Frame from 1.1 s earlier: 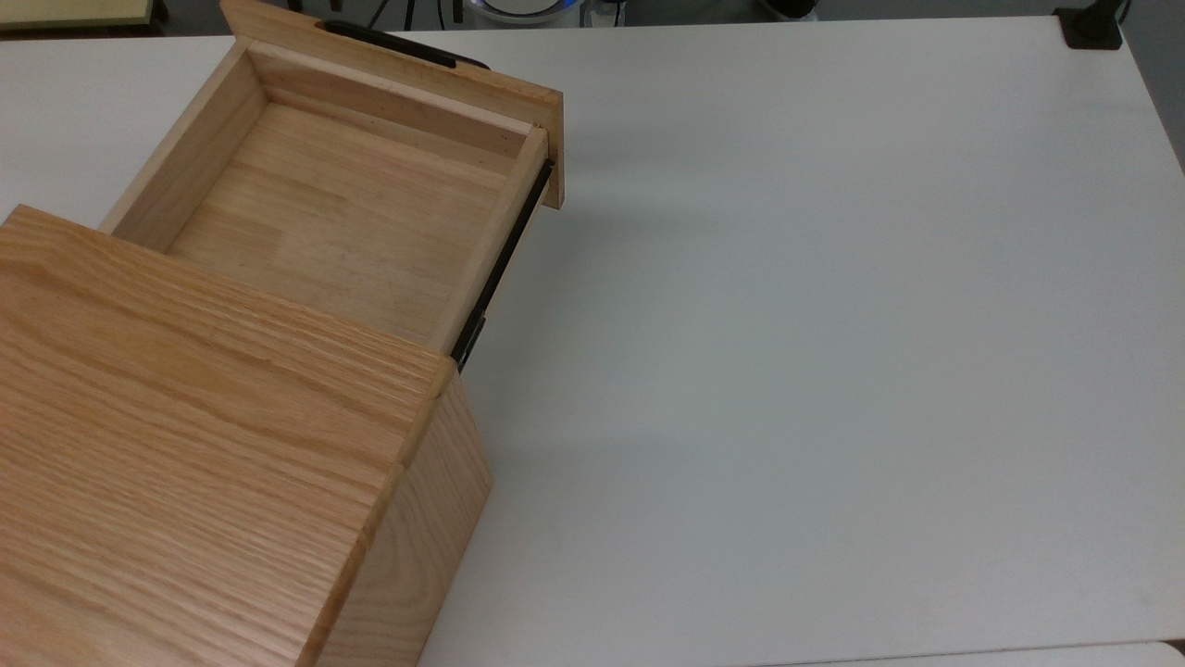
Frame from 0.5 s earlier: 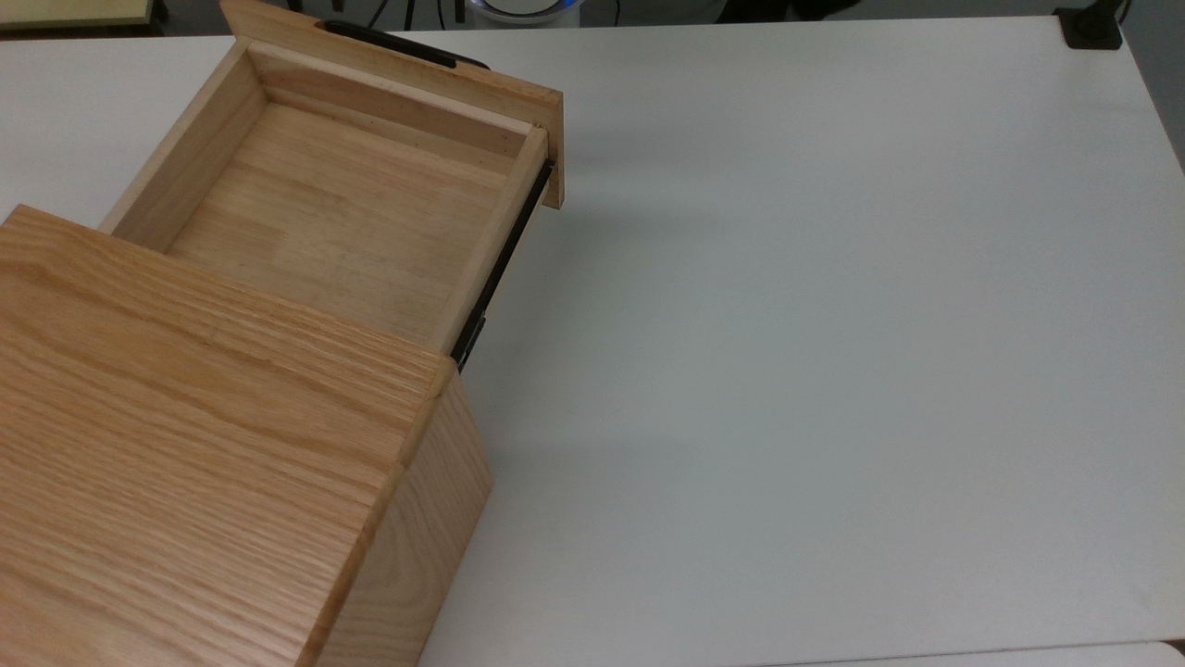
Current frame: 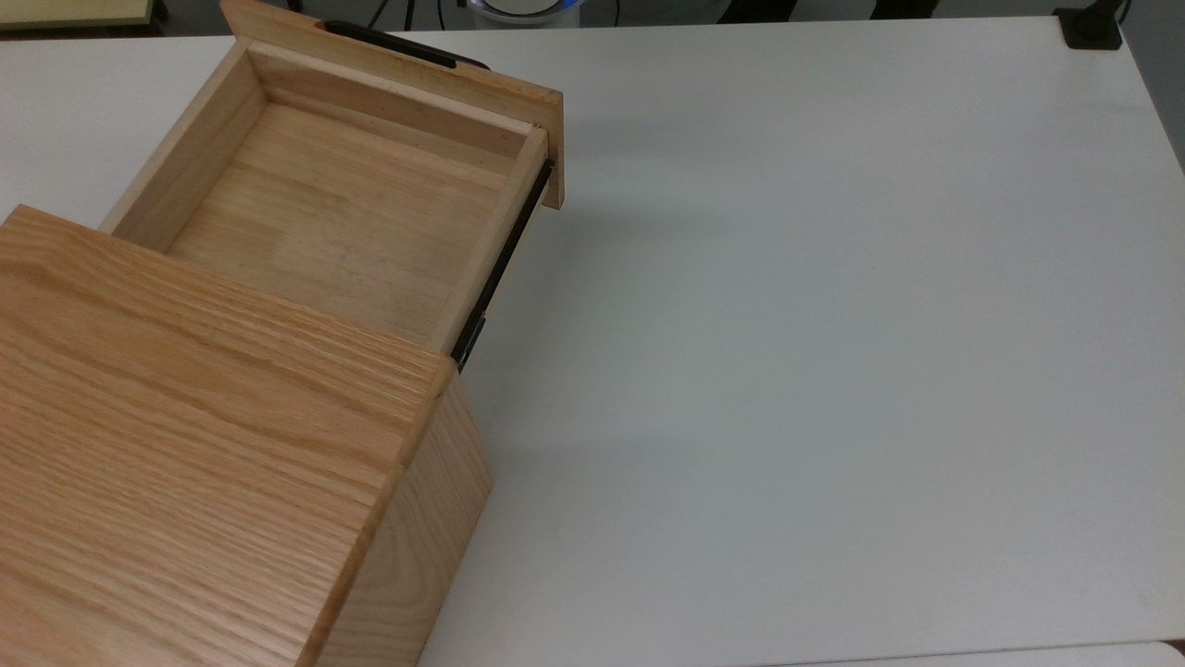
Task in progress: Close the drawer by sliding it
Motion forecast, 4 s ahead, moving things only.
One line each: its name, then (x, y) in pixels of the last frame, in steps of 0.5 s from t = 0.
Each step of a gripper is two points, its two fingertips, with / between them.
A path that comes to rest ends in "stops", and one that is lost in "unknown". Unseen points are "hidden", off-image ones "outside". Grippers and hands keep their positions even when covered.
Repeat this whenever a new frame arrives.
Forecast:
wooden drawer with black handle: (346, 202) (346, 202) (346, 202) (335, 220) (291, 291) (231, 389) (194, 448) stops
black robot gripper: outside outside outside (394, 56)/(418, 51) (367, 139)/(377, 141) (306, 228)/(317, 231) (255, 287)/(266, 291) (275, 102)/(325, 124) outside

